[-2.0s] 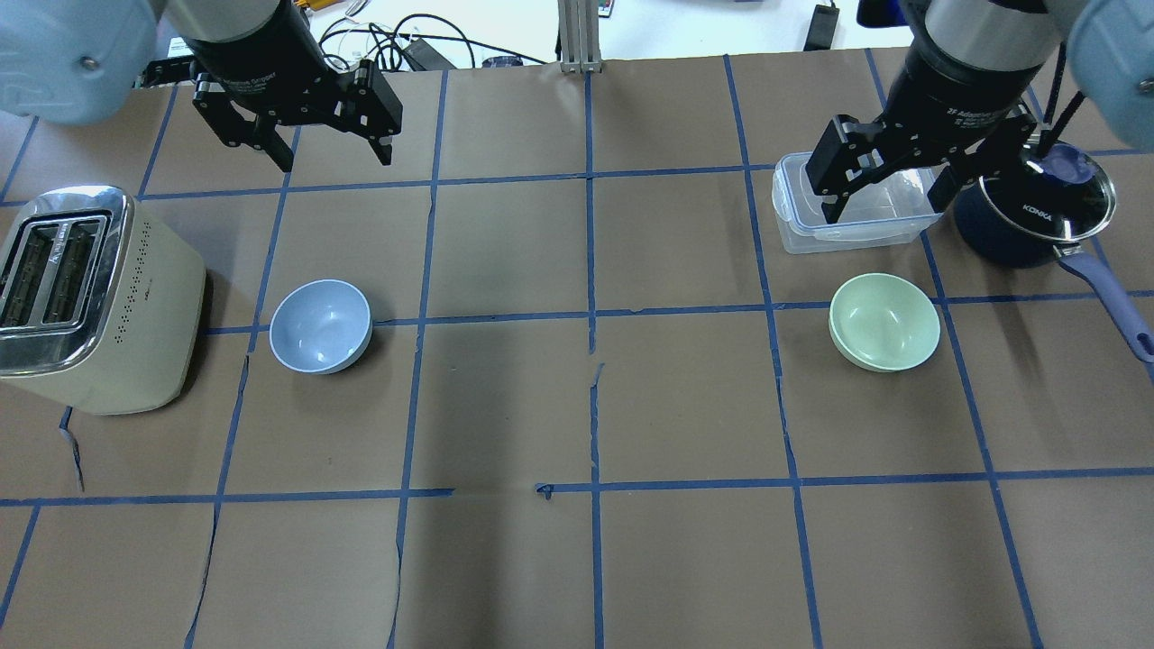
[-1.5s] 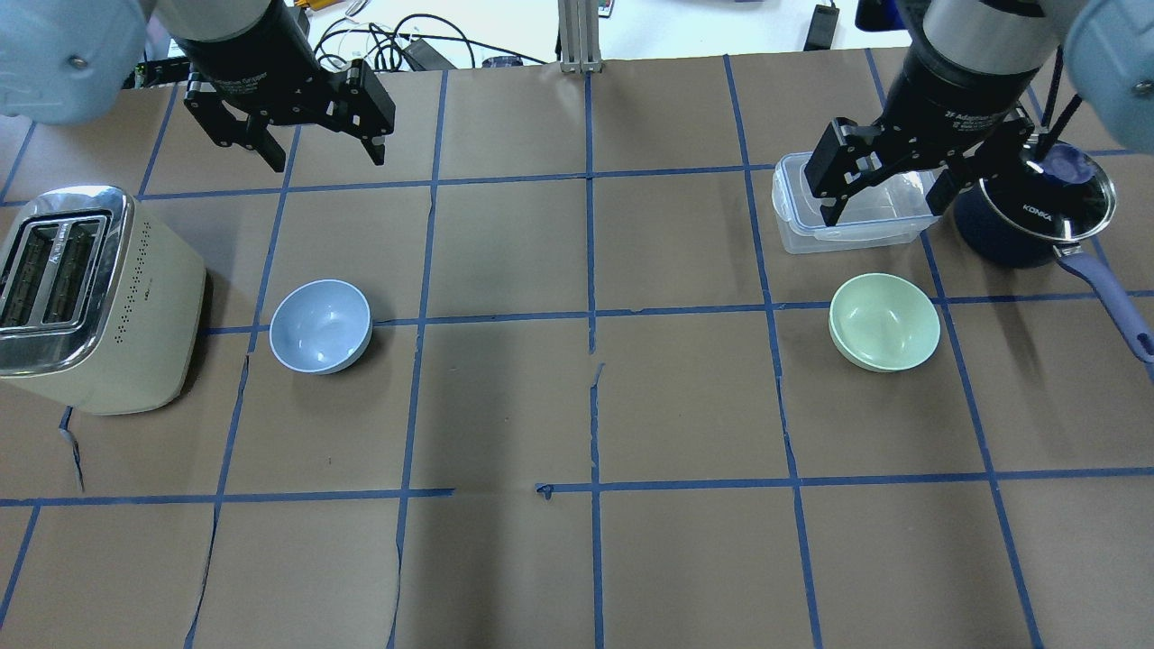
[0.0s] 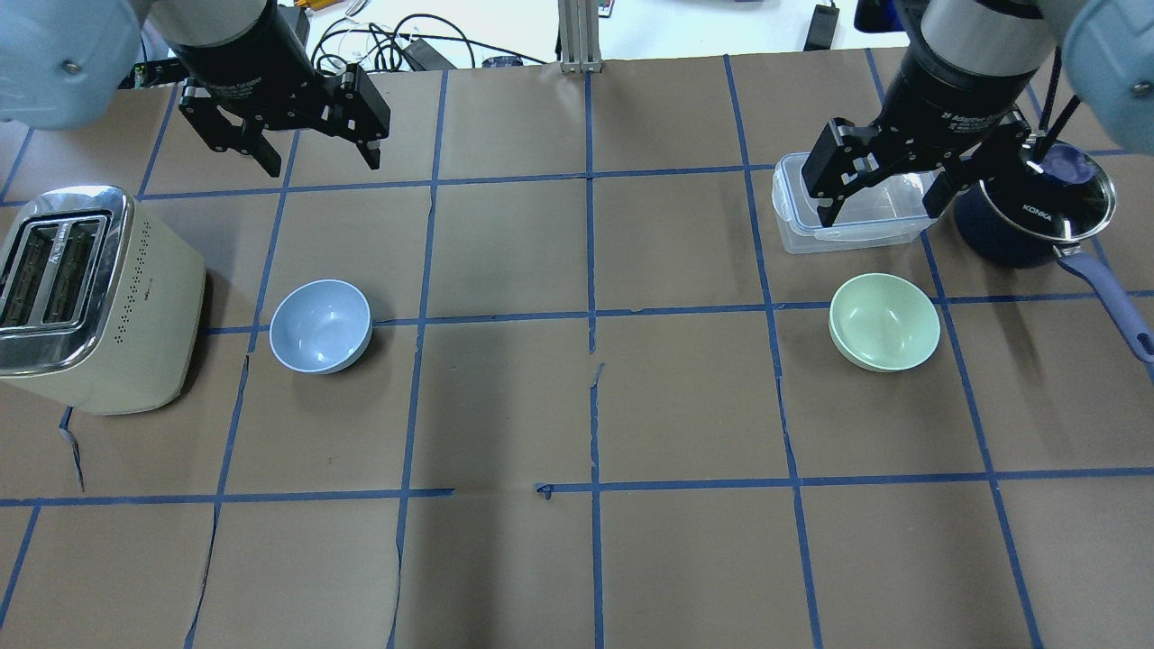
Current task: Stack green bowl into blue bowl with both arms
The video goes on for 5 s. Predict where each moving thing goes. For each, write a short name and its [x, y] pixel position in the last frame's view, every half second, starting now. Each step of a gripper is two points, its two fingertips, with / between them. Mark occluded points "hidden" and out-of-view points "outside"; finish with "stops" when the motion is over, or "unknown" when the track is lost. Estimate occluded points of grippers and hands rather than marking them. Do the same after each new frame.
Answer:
blue bowl: [321, 326] [321, 326] [321, 326] [321, 326] [321, 326] [321, 326] [321, 327] [321, 328] [375, 324] [452, 319] [529, 313]
robot's left gripper: [277, 171]/[369, 165] [277, 171]/[368, 165] [276, 171]/[368, 165] [276, 171]/[368, 165] [281, 192]/[369, 188] [327, 284]/[399, 281] [345, 329]/[407, 334] [356, 339]/[394, 345] [376, 329]/[379, 329] [451, 287]/[454, 287] [572, 294]/[575, 294]
robot's right gripper: [826, 219]/[923, 211] [826, 219]/[923, 211] [826, 220]/[923, 212] [826, 222]/[922, 213] [834, 218]/[930, 210] [847, 223]/[933, 220] [830, 256]/[906, 253] [813, 296]/[884, 294] [807, 315]/[875, 312] [805, 323]/[872, 321] [817, 327]/[875, 327]

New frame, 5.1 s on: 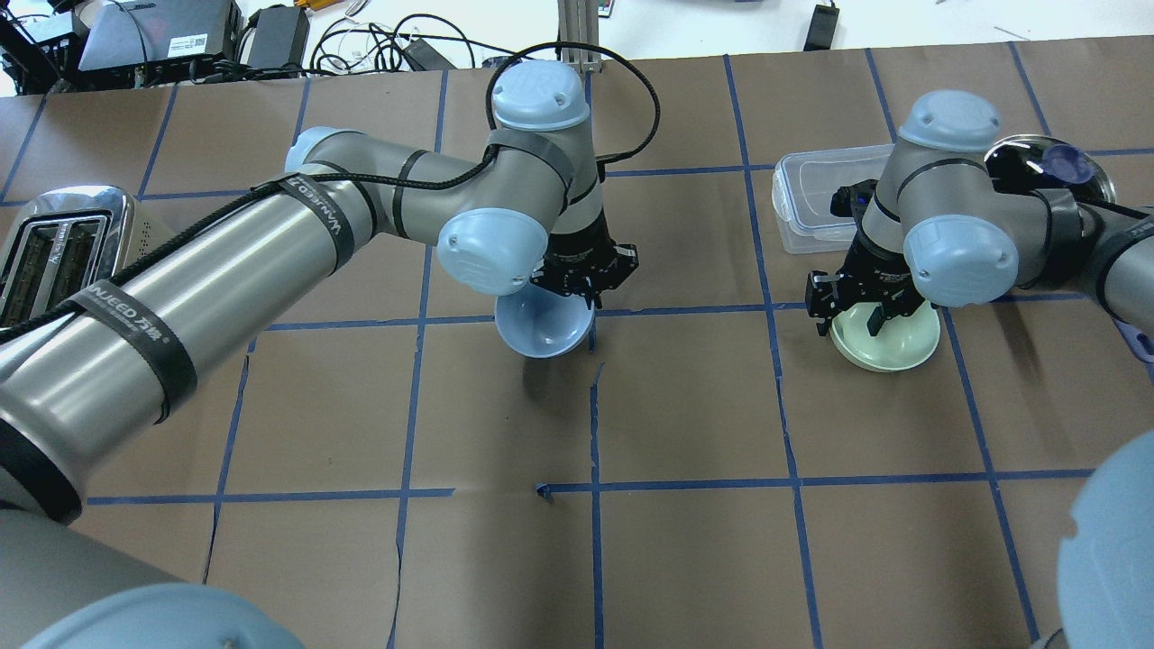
blue bowl: [545, 312] [567, 335] [589, 358] stops
green bowl: [884, 323] [898, 310] [912, 298] [866, 270] [817, 242] [723, 268] [638, 303] [605, 320] [589, 332] [588, 351] [588, 352]
robot's left gripper: [592, 302]/[595, 302] [629, 353]/[632, 352] [598, 332]/[641, 328] [468, 233]/[545, 229] [385, 207]/[475, 201] [298, 215]/[387, 211] [268, 209]/[358, 200] stops
robot's right gripper: [821, 328]/[873, 328] [844, 325]/[851, 326] [856, 299]/[860, 299] [848, 271]/[852, 271] [761, 241]/[765, 241] [651, 268]/[654, 268] [586, 299]/[590, 299] [549, 319]/[553, 320] [539, 327]/[544, 328] [527, 312]/[582, 321] [597, 237]/[669, 243]

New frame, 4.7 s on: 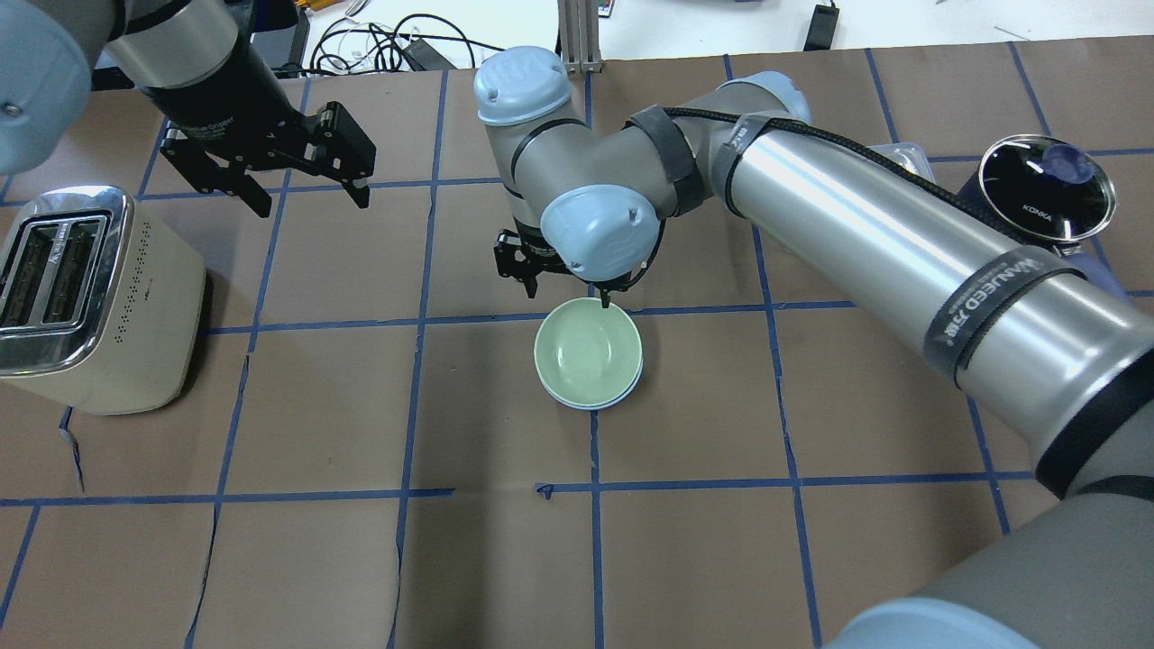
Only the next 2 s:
robot's right gripper: [540, 291]/[607, 301] [632, 212]/[706, 216] [741, 186]/[823, 182] [807, 201]/[898, 191] [818, 212]/[914, 202]

